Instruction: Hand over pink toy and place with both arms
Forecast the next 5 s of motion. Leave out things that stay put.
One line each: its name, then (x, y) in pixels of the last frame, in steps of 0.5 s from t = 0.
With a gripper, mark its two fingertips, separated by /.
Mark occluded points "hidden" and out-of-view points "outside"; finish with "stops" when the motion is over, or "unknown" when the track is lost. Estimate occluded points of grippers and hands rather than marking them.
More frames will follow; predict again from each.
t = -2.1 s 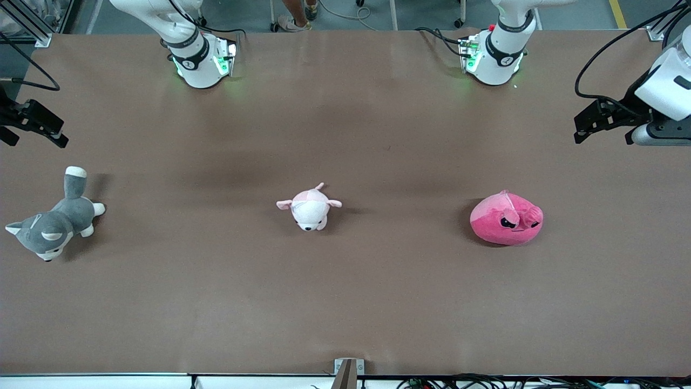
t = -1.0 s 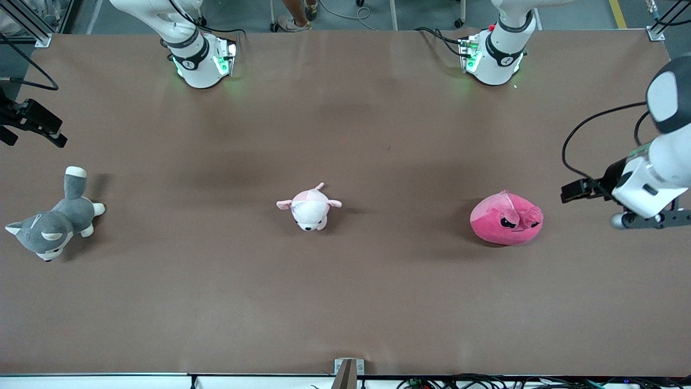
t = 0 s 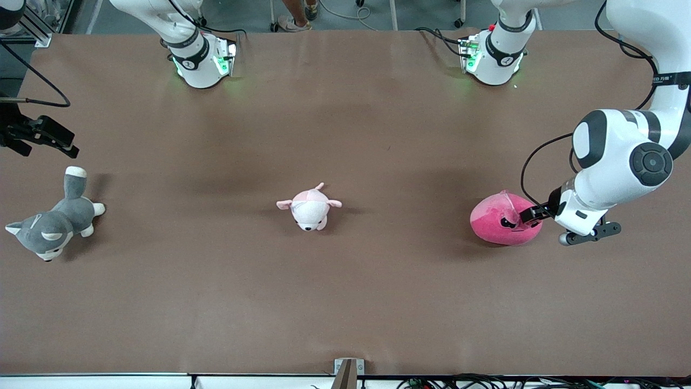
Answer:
bright pink round plush toy: (506, 218) (506, 218) (511, 225) (486, 210) (419, 178) (362, 155) (325, 144) (288, 133) (274, 134) stops
robot's left gripper: (524, 220)/(551, 213) (530, 218)/(539, 216) (533, 220)/(537, 219) (502, 198)/(507, 198) (424, 162)/(429, 162) (347, 129)/(352, 129) (297, 110)/(301, 110) (282, 106)/(287, 105) (276, 111)/(280, 109) stops
robot's right gripper: (29, 152)/(74, 154) (49, 160)/(92, 161) (50, 159)/(93, 159) (89, 153)/(118, 152) (131, 142)/(151, 135) (174, 126)/(190, 115) (207, 125)/(224, 112) (223, 125)/(240, 113) (233, 120)/(251, 108) (237, 119)/(255, 107) (243, 119)/(260, 107)

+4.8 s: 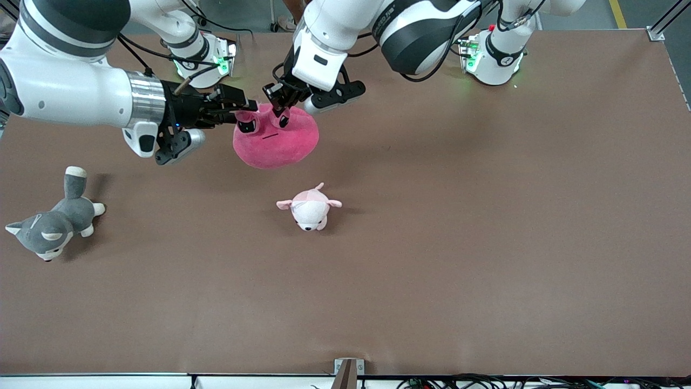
bright pink round plush toy: (275, 137) (280, 138) (278, 138) (271, 141) (222, 163) (176, 195) (175, 205) stops
robot's left gripper: (276, 113)/(280, 112) (276, 114)/(279, 113) (275, 114)/(279, 112) (266, 115)/(287, 107) (340, 155)/(371, 136) (452, 196)/(484, 175) (535, 207)/(575, 194) (575, 183)/(621, 177) (585, 156)/(630, 152) (577, 146)/(621, 143) (574, 136)/(621, 134)
robot's right gripper: (240, 118)/(257, 106) (246, 121)/(260, 112) (251, 119)/(254, 117) (251, 119)/(254, 117) (212, 139)/(215, 137) (153, 176)/(156, 176) (145, 192)/(148, 191) (149, 189)/(151, 188) (153, 189)/(155, 188) stops

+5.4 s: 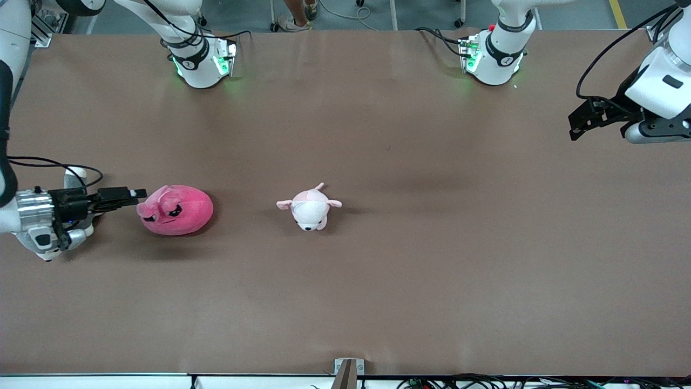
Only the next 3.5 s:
robot's left gripper: (573, 137)/(620, 134) (573, 137)/(620, 135) (570, 135)/(617, 133) (576, 122)/(624, 120) stops
robot's right gripper: (137, 198)/(145, 192) (95, 197)/(108, 188) (43, 172)/(72, 168) (3, 170)/(46, 172) outside/(38, 178) outside/(30, 177) outside/(39, 163) (7, 136)/(54, 138)

